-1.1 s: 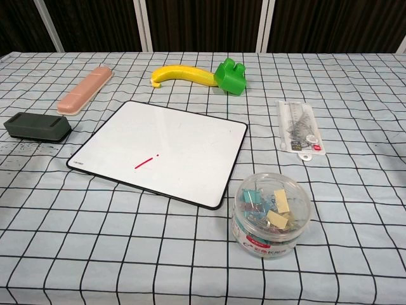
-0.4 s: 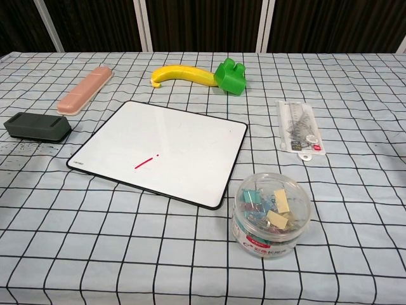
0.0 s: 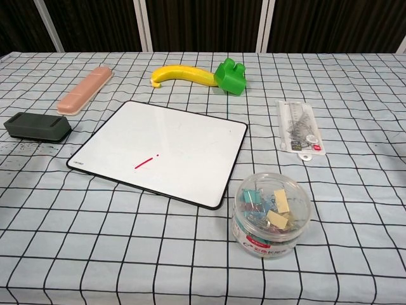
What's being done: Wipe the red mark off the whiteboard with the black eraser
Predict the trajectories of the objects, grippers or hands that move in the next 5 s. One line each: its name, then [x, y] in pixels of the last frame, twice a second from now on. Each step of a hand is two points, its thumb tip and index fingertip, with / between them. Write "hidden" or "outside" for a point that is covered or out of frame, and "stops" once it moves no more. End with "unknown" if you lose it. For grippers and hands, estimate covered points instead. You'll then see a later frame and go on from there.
black eraser: [37, 127] [37, 127] [37, 127] [37, 127] [37, 127] [37, 127] [36, 125] [35, 121] [58, 109] [111, 110] [154, 128]
robot hand: outside outside [0, 105]/[14, 64] [15, 125]/[41, 87] [30, 135]/[49, 108] [33, 136]/[47, 114] [34, 134]/[44, 114] [35, 130]/[41, 112] [55, 119]/[65, 97] [104, 121]/[117, 99] [148, 140]/[161, 117]

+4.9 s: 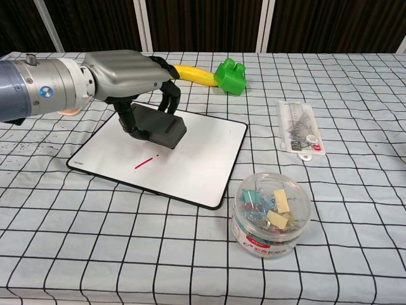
black eraser: [153, 125] [160, 140] [155, 148] [145, 156] [139, 157] [152, 146] [140, 146] [95, 138] [59, 113] [42, 127] [35, 134]
robot hand: [147, 137]/[159, 114] [155, 151]/[167, 129] [149, 159]/[163, 137] [139, 167]/[153, 143] [132, 167]/[147, 145] [146, 156]/[161, 134] [135, 157]/[150, 134] [89, 149]/[106, 127] [52, 125]/[68, 102] [35, 137]/[50, 115] [21, 147]/[51, 115]

